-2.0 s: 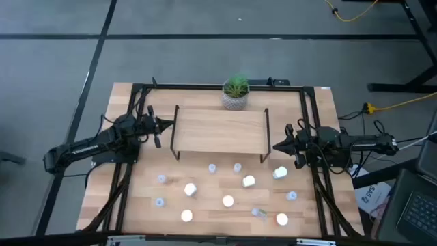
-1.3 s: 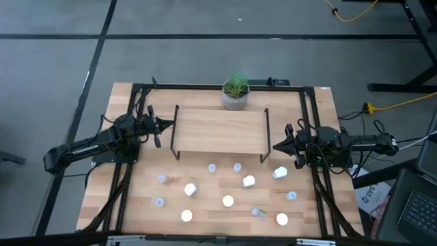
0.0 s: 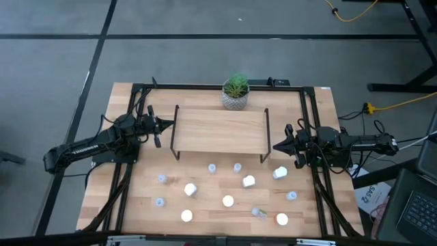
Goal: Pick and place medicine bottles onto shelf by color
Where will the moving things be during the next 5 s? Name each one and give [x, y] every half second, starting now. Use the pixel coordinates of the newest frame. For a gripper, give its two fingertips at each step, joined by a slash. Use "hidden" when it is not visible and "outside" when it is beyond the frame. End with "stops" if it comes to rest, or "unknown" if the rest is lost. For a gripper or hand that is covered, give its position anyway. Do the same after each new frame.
robot's right gripper: [273, 148]/[273, 147] [273, 144]/[272, 143] [272, 143]/[272, 142] [272, 143]/[272, 142] [272, 146]/[272, 145] [271, 143]/[271, 142] [271, 140]/[271, 138] [272, 143]/[272, 135] [274, 136]/[275, 128] [282, 158]/[278, 151] [275, 158]/[272, 150]

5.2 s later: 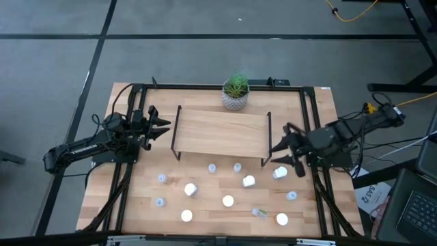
robot's right gripper: [270, 163]/[268, 154] [266, 181]/[266, 172] [267, 167]/[268, 159] [269, 170]/[270, 161] [282, 176]/[281, 167] [290, 171]/[291, 160] [290, 173]/[292, 161] [291, 176]/[292, 165] [286, 176]/[288, 166] [284, 172]/[286, 162] [295, 160]/[297, 150]

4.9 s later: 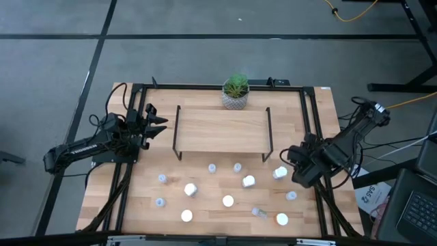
robot's right gripper: [294, 162]/[297, 152] [292, 162]/[294, 152] [287, 172]/[288, 161] [285, 177]/[286, 167] [285, 173]/[286, 163] [286, 176]/[286, 167] [280, 177]/[281, 167] [278, 178]/[278, 168] [274, 178]/[275, 168] stops

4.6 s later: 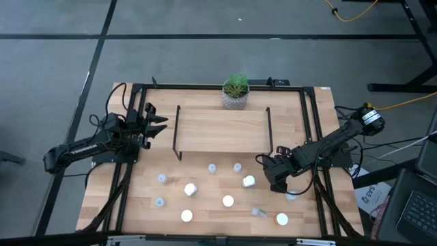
white medicine bottle with blue label: hidden hidden [264, 178] [260, 165] [254, 143] [255, 124] [257, 120] [257, 118] [257, 118] [257, 118] hidden
robot's right gripper: [272, 176]/[274, 168] [272, 177]/[273, 168] [269, 180]/[269, 171] [260, 168]/[259, 158] [259, 145]/[258, 135] [259, 127]/[258, 117] [260, 121]/[258, 113] [261, 120]/[258, 108] [261, 121]/[258, 109] [260, 120]/[257, 108] [255, 126]/[251, 114]

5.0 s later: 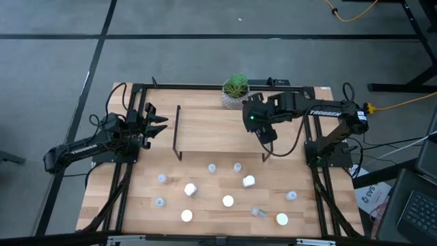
robot's left gripper: [168, 120]/[167, 125] [168, 120]/[167, 125] [168, 120]/[167, 125] [168, 120]/[167, 125] [168, 120]/[167, 125] [168, 120]/[167, 125] [168, 126]/[166, 132] [168, 137]/[165, 142] stops
robot's right gripper: [255, 126]/[251, 114] [252, 134]/[252, 123] [256, 134]/[256, 126] [256, 128]/[256, 120] [252, 129]/[252, 121] [256, 156]/[256, 148] [267, 172]/[269, 164] [250, 187]/[251, 178] [247, 181]/[249, 168] [247, 184]/[247, 171] [254, 187]/[256, 174]

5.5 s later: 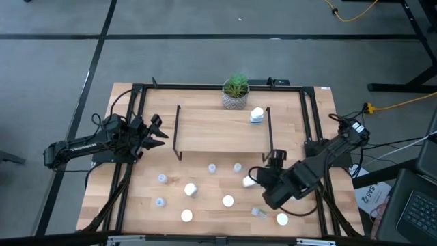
white square medicine bottle: [249, 181] [249, 181] [249, 181] [249, 181] hidden hidden hidden hidden hidden hidden [264, 135]
robot's right gripper: [264, 181]/[266, 167] [258, 189]/[262, 176] [253, 177]/[258, 162] [255, 179]/[259, 164] [251, 188]/[251, 174] [248, 188]/[247, 174] [247, 187]/[246, 175] [247, 186]/[247, 177] [248, 187]/[247, 179] [252, 156]/[252, 146] [265, 139]/[266, 130]

